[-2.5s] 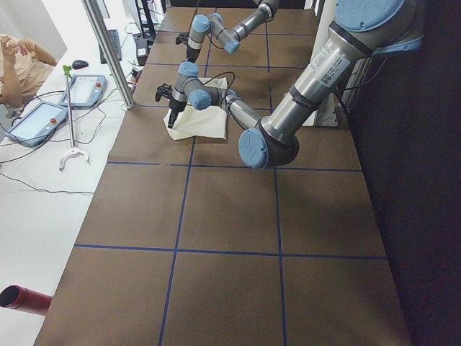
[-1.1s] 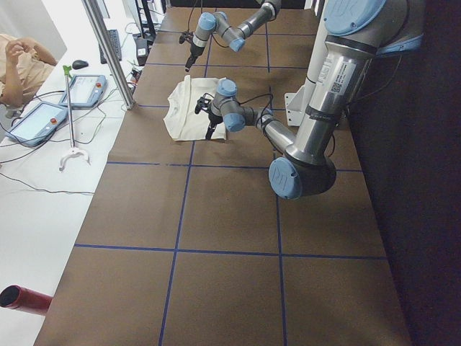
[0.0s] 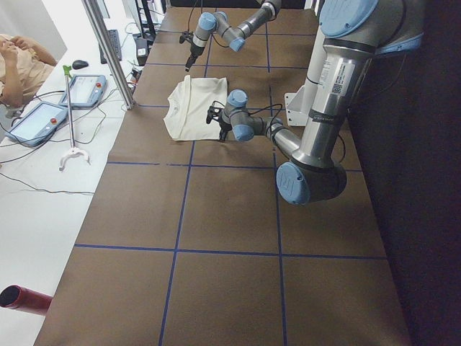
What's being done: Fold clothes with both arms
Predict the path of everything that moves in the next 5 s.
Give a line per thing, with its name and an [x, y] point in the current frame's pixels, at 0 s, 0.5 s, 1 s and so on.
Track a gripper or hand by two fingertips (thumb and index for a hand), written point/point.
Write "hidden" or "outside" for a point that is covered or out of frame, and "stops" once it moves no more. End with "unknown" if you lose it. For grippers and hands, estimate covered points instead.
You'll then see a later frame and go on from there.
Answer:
cream shirt: [197, 110] [196, 111] [196, 112] [196, 114] [188, 120] [180, 126] [176, 129] stops
hand on the left: [10, 47]/[7, 41] [13, 49]/[11, 44] [15, 52]/[16, 47] [18, 55]/[21, 50] [18, 53]/[21, 48] [18, 52]/[20, 46] [18, 51]/[20, 45] [17, 50]/[19, 44] [15, 49]/[16, 43] stops
robot's left gripper: [220, 141]/[221, 135] [223, 140]/[224, 134] [223, 137]/[223, 137] [211, 144]/[211, 143] [168, 155]/[168, 154] [140, 149]/[140, 149] [138, 150]/[146, 140] [142, 147]/[152, 135] stops
robot's right gripper: [187, 71]/[193, 64] [187, 71]/[193, 64] [187, 72]/[193, 64] [187, 72]/[193, 64] [187, 71]/[193, 64] [187, 70]/[193, 63] [187, 78]/[195, 73] [187, 94]/[192, 90] [186, 101]/[190, 97] stops

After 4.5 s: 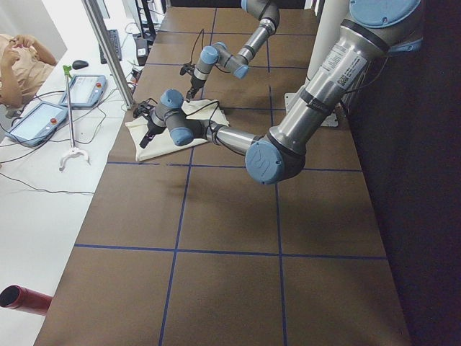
cream shirt: [176, 129] [176, 129] [176, 129] [176, 129] [183, 125] [191, 120] [201, 111] [210, 103] stops
robot's right gripper: [188, 102]/[192, 98] [188, 103]/[192, 99] [190, 103]/[192, 101] [191, 102]/[191, 102] [193, 100]/[193, 100] [212, 94]/[212, 94] [228, 83]/[228, 83] [230, 82]/[231, 80] [236, 81]/[235, 73] [240, 84]/[237, 75] [249, 88]/[243, 76]

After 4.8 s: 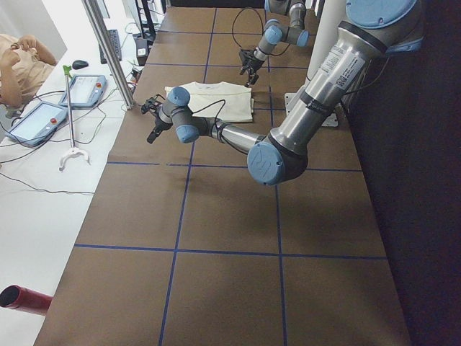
robot's left gripper: [150, 142]/[160, 130] [150, 143]/[160, 131] [150, 143]/[160, 131] [150, 144]/[161, 132] [151, 144]/[161, 132] [151, 144]/[161, 132] [151, 144]/[161, 132] [151, 144]/[161, 132] [151, 144]/[161, 132] [160, 138]/[169, 125] [197, 123]/[202, 108]
robot's right gripper: [245, 87]/[241, 76] [253, 89]/[247, 79] [252, 91]/[247, 82] [251, 91]/[247, 83] [250, 90]/[248, 86] [248, 88]/[248, 88] [245, 85]/[245, 85] [250, 85]/[250, 85] [252, 87]/[252, 85] [244, 83]/[243, 75] [239, 75]/[241, 72]

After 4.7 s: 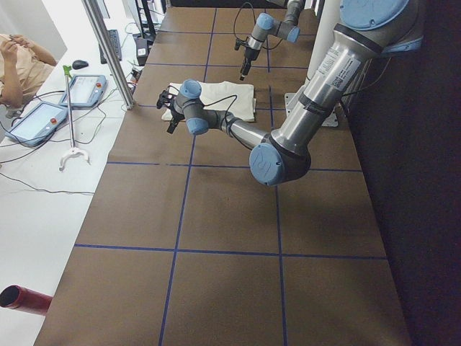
hand on the left: [14, 45]/[12, 40] [16, 45]/[14, 40] [17, 45]/[16, 40] [19, 45]/[17, 40] [18, 47]/[18, 41] [17, 48]/[20, 43] stops
hand on the right: [17, 42]/[12, 38] [18, 42]/[13, 38] [19, 42]/[15, 38] [21, 42]/[16, 37] [22, 43]/[18, 39] [24, 44]/[19, 40] [25, 44]/[20, 40] [25, 45]/[21, 40] stops
robot's left gripper: [170, 132]/[177, 118] [215, 121]/[218, 105] [250, 120]/[249, 109] [255, 122]/[253, 112] [253, 120]/[252, 111] [253, 121]/[251, 112] [252, 121]/[250, 112] [252, 121]/[250, 113] [251, 117]/[251, 116] stops
robot's right gripper: [241, 80]/[241, 74] [238, 73]/[242, 72] [236, 72]/[240, 71] [235, 72]/[240, 71] [235, 73]/[239, 71] [235, 73]/[239, 72] [235, 73]/[239, 72] [235, 73]/[239, 72] [235, 74]/[239, 72] [234, 76]/[240, 73] [236, 79]/[242, 76]

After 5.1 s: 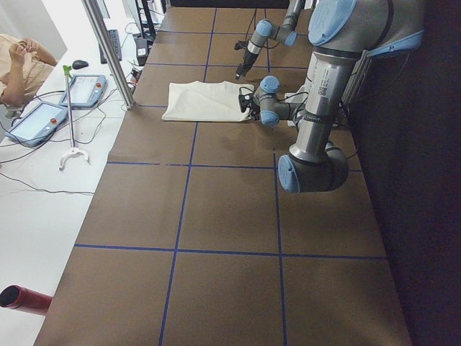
cream shirt: [209, 102] [209, 102] [209, 102] [209, 102] [209, 102] [209, 102] [209, 102] [209, 102] [209, 102] [217, 101] [226, 100]
robot's left gripper: [249, 116]/[249, 115] [249, 114]/[249, 114] [250, 114]/[249, 114] [250, 114]/[249, 114] [250, 114]/[250, 114] [250, 114]/[250, 114] [250, 114]/[250, 114] [250, 114]/[250, 114] [250, 114]/[250, 113] [253, 103]/[253, 102] [265, 82]/[265, 81]
robot's right gripper: [237, 80]/[243, 77] [239, 83]/[245, 80] [242, 86]/[248, 81] [237, 84]/[243, 80] [234, 87]/[240, 82] [234, 87]/[240, 82] [235, 88]/[238, 84] [235, 88]/[238, 85] [236, 86]/[236, 86] [237, 80]/[237, 80] [253, 67]/[253, 67]

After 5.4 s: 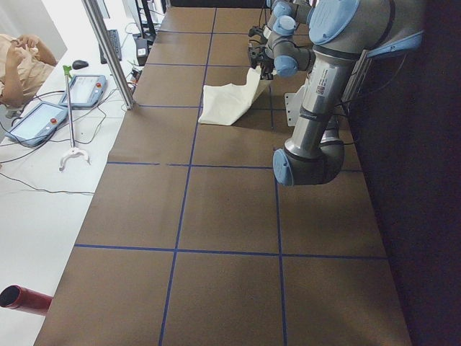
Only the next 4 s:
cream shirt: [232, 99] [227, 100] [222, 102] [220, 104] stops
robot's left gripper: [261, 79]/[261, 78] [236, 80]/[236, 80] [217, 85]/[217, 85] [209, 97]/[209, 96] [208, 101]/[208, 97] [202, 105]/[205, 91] stops
robot's right gripper: [253, 69]/[254, 68] [239, 70]/[240, 70] [226, 73]/[226, 73] [214, 82]/[215, 82] [207, 84]/[210, 81] [207, 74]/[212, 68] [223, 86]/[226, 77] [227, 96]/[229, 85] [223, 98]/[225, 87]

